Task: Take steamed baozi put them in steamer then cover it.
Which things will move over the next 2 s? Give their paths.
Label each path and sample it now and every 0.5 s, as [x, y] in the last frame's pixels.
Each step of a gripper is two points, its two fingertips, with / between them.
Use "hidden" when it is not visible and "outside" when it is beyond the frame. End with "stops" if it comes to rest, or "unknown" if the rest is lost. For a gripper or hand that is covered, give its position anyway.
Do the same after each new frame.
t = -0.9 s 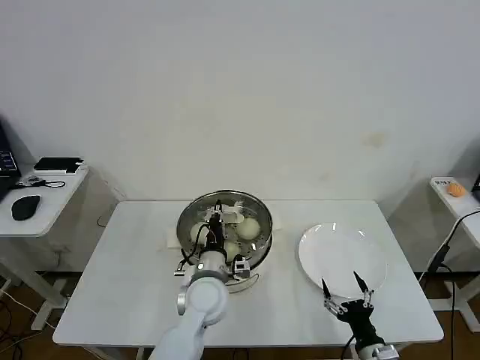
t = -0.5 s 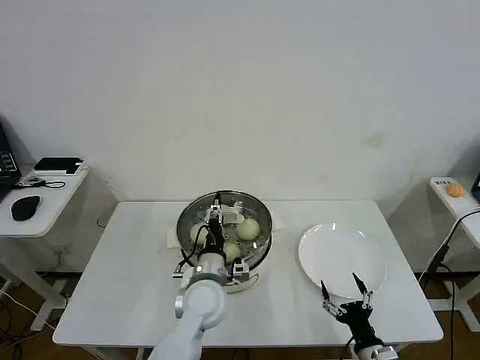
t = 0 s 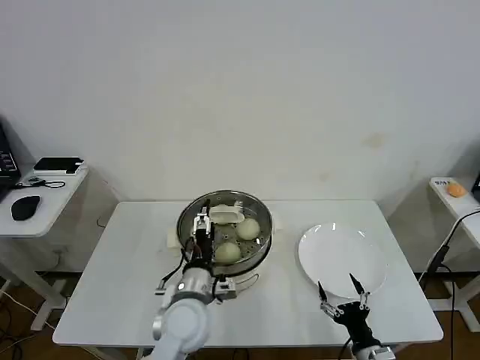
robot's left gripper: [213, 203]/[219, 222] [175, 216]/[194, 234] [124, 258]/[157, 261] [117, 289]/[148, 287] [116, 291]/[146, 289]
robot's right gripper: [321, 278]/[348, 272] [319, 282]/[346, 276] [322, 288]/[349, 282] [319, 290]/[346, 283] [314, 290]/[341, 283]

